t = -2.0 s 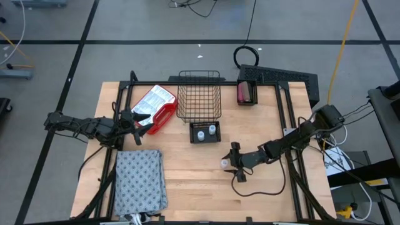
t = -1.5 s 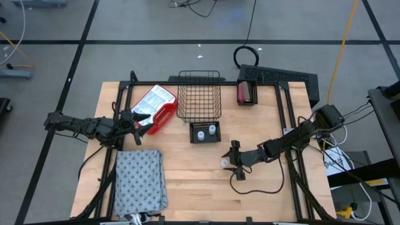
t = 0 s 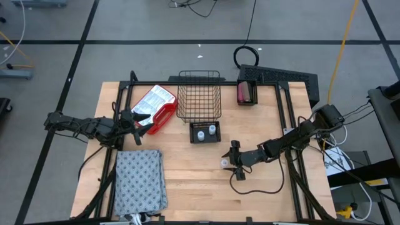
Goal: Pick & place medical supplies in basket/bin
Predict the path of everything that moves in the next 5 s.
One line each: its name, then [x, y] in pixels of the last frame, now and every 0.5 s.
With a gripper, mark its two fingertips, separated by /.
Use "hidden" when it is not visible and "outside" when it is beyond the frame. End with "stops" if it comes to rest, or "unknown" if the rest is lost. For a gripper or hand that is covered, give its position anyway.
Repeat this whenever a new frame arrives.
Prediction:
small white bottle: [224, 164] [224, 164] [224, 164] [224, 163] [223, 162] [216, 154] [212, 144] [211, 133] [213, 133] stops
robot's right gripper: [223, 168]/[222, 157] [223, 168]/[222, 157] [223, 168]/[222, 158] [223, 166]/[222, 159] [223, 166]/[222, 160] [216, 160]/[216, 154] [207, 142]/[207, 137] [209, 134]/[210, 129] [212, 136]/[213, 131] stops

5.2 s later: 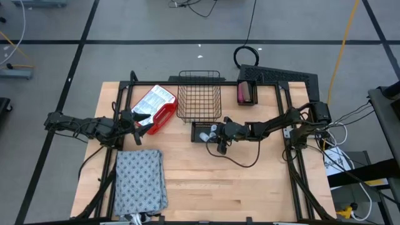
folded blue patterned gown: [141, 184] [141, 184] [141, 184] [141, 184] [141, 184] [141, 184] [141, 184] [141, 184] [144, 182] [161, 175] [168, 172]
robot's left gripper: [152, 115]/[155, 124] [152, 115]/[155, 124] [152, 115]/[155, 123] [152, 115]/[155, 124] [152, 115]/[155, 124] [151, 112]/[153, 119] [162, 137]/[162, 143] [144, 171]/[151, 178] [132, 183]/[142, 186] [164, 171]/[169, 179] [167, 160]/[173, 166]
robot's right gripper: [210, 138]/[212, 133] [210, 138]/[211, 133] [210, 138]/[211, 132] [223, 139]/[224, 132] [238, 143]/[237, 136] [245, 141]/[244, 134] stops

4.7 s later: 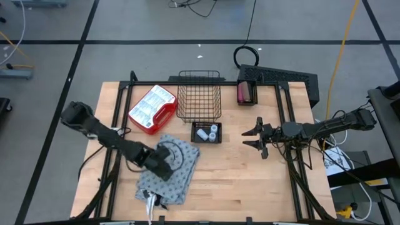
robot's left gripper: [165, 165]/[171, 172] [168, 161]/[174, 166] [177, 153]/[183, 161] [173, 156]/[180, 163] [166, 156]/[174, 162] [167, 154]/[174, 161] [170, 160]/[176, 169] [168, 163]/[174, 174] [173, 166]/[180, 175] [172, 166]/[180, 176] [172, 157]/[182, 167]

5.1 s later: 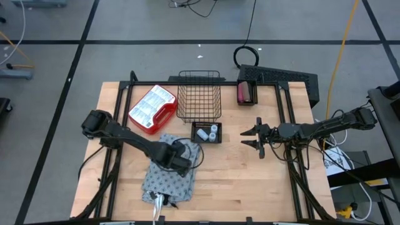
folded blue patterned gown: [171, 170] [171, 170] [173, 170] [175, 170] [177, 171] [180, 165] [183, 164] [188, 148] [194, 103] [199, 91] [199, 92]
robot's left gripper: [170, 156]/[181, 165] [165, 163]/[178, 170] [166, 165]/[178, 171] [172, 167]/[173, 168] [174, 163]/[175, 164] [174, 160]/[175, 161] [175, 165]/[177, 167] [182, 145]/[183, 146] [185, 96]/[186, 97] [193, 83]/[195, 83] [193, 88]/[195, 88]

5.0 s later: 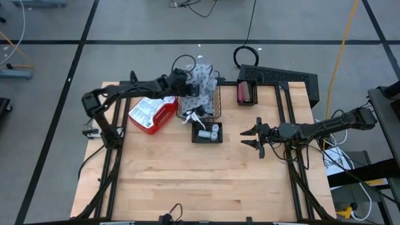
folded blue patterned gown: [199, 92] [200, 94] [203, 94] [206, 95] [209, 96] stops
robot's left gripper: [193, 89]/[195, 89] [192, 90]/[198, 91] [199, 86]/[202, 87] [200, 74]/[202, 76] [202, 91]/[204, 92] [201, 81]/[203, 83] [166, 87]/[168, 89] [160, 123]/[160, 127] [153, 126]/[154, 131] [156, 129]/[156, 134] [156, 129]/[156, 134]
robot's right gripper: [241, 140]/[241, 134] [241, 140]/[241, 134] [241, 140]/[241, 134] [241, 140]/[241, 134] [241, 138]/[241, 132] [241, 138]/[241, 132] [245, 144]/[244, 138] [255, 141]/[253, 134] [258, 136]/[257, 129] [253, 134]/[253, 128] [249, 138]/[249, 132]

